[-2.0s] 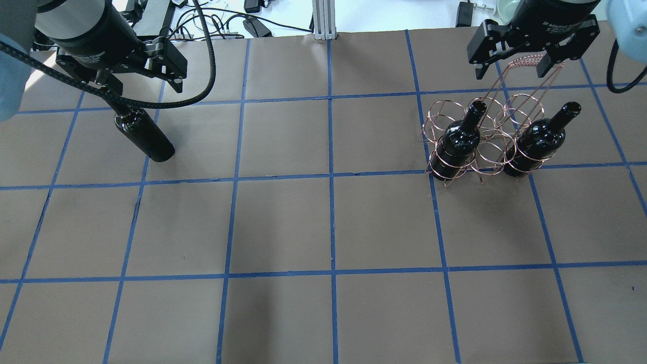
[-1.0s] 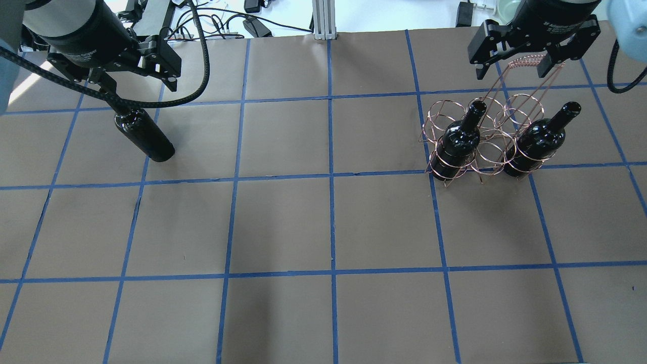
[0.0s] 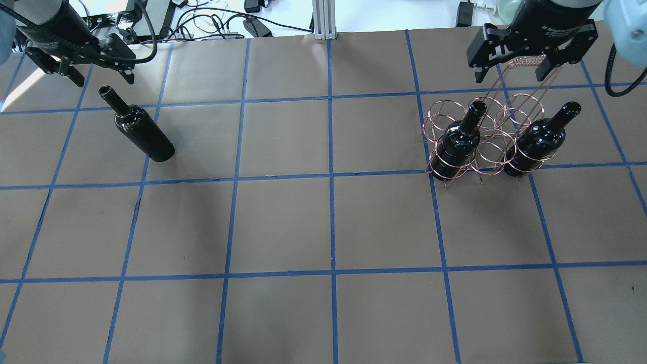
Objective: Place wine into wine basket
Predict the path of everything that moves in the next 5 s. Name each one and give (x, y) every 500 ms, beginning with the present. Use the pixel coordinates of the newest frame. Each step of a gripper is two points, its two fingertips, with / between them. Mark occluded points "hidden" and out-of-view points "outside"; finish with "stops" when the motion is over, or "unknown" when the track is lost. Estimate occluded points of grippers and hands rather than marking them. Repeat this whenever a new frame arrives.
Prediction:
dark wine bottle: (142, 128) (142, 128) (141, 128) (140, 126) (150, 131) (200, 171) (234, 200) (233, 193) (233, 192) (234, 196) (236, 199)
robot's left gripper: (84, 84)/(130, 81) (96, 99)/(136, 95) (108, 105)/(134, 103) (111, 102)/(125, 101) (118, 103)/(134, 102) (179, 144)/(196, 141) (211, 182)/(227, 178) (216, 179)/(233, 176) (208, 165)/(224, 163) (212, 177)/(228, 174) (216, 178)/(232, 176)

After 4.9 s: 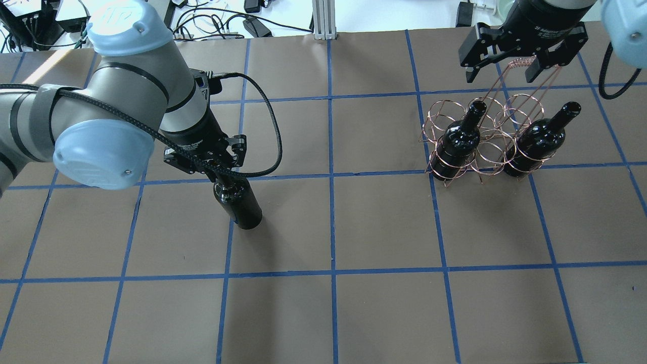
robot's left gripper: (216, 178)/(232, 176) (202, 171)/(240, 163) (149, 124)/(206, 112) (83, 103)/(144, 93) outside/(35, 85) outside stops
robot's right gripper: (470, 78)/(526, 78) (470, 79)/(525, 79) (469, 78)/(525, 79) (439, 85)/(496, 86) (344, 116)/(402, 125) (257, 153)/(311, 164) (220, 167)/(270, 178) (209, 162)/(257, 174) (203, 162)/(250, 173) (207, 162)/(250, 172) (213, 166)/(249, 173)

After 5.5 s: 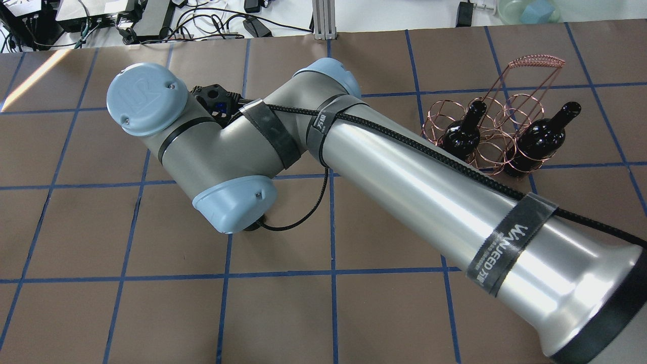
robot's right gripper: (217, 172)/(248, 178) (217, 174)/(247, 180) (221, 179)/(236, 182) (226, 172)/(234, 174) (237, 159)/(242, 161) (222, 156)/(251, 163) (207, 173)/(253, 181) (207, 185)/(252, 191) (205, 190)/(244, 196) (207, 196)/(239, 200) (211, 200)/(232, 203)

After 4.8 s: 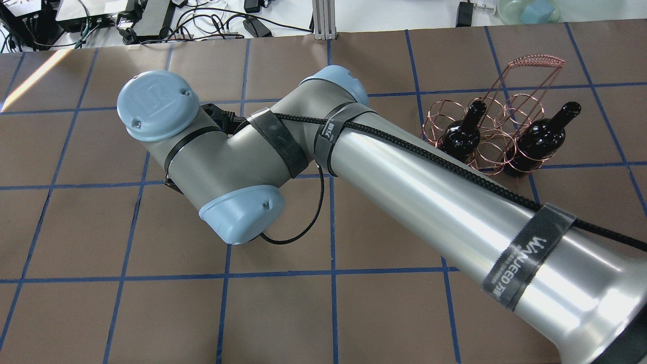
dark wine bottle: hidden hidden hidden hidden hidden (271, 178) (363, 159) (458, 139) (497, 129) (505, 120) (513, 111)
robot's left gripper: outside outside outside outside outside outside outside outside outside outside/(10, 89) (41, 110)/(96, 84)
robot's right gripper: (209, 199)/(232, 202) (212, 202)/(230, 204) (211, 200)/(228, 203) (211, 198)/(227, 200) (217, 187)/(234, 188) (254, 166)/(272, 166) (343, 127)/(362, 126) (460, 109)/(483, 106) (533, 98)/(555, 93) (544, 90)/(564, 85) (527, 85)/(545, 81)

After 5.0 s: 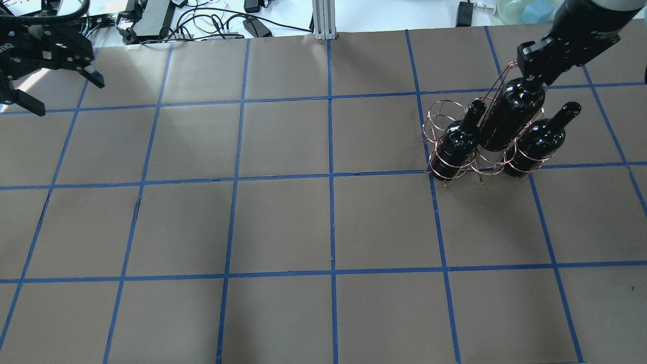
dark wine bottle: (514, 110) (514, 114) (518, 117) (515, 122) (506, 130) (499, 137) (497, 140) stops
robot's left gripper: (47, 111)/(102, 85) (135, 129)/(189, 113) (131, 116)/(185, 111) (111, 105)/(165, 99) (110, 109)/(164, 103) (107, 117)/(162, 111) (107, 118)/(163, 112) (106, 119)/(162, 112) (106, 119)/(161, 113) stops
robot's right gripper: (527, 85)/(545, 81) (528, 88)/(545, 83) (536, 89)/(553, 84) (532, 96)/(548, 91) (521, 105)/(537, 102) (513, 112)/(527, 108) (511, 118)/(525, 115) (508, 113)/(530, 110) (504, 85)/(555, 80) (468, 95)/(529, 91) (454, 100)/(514, 96)

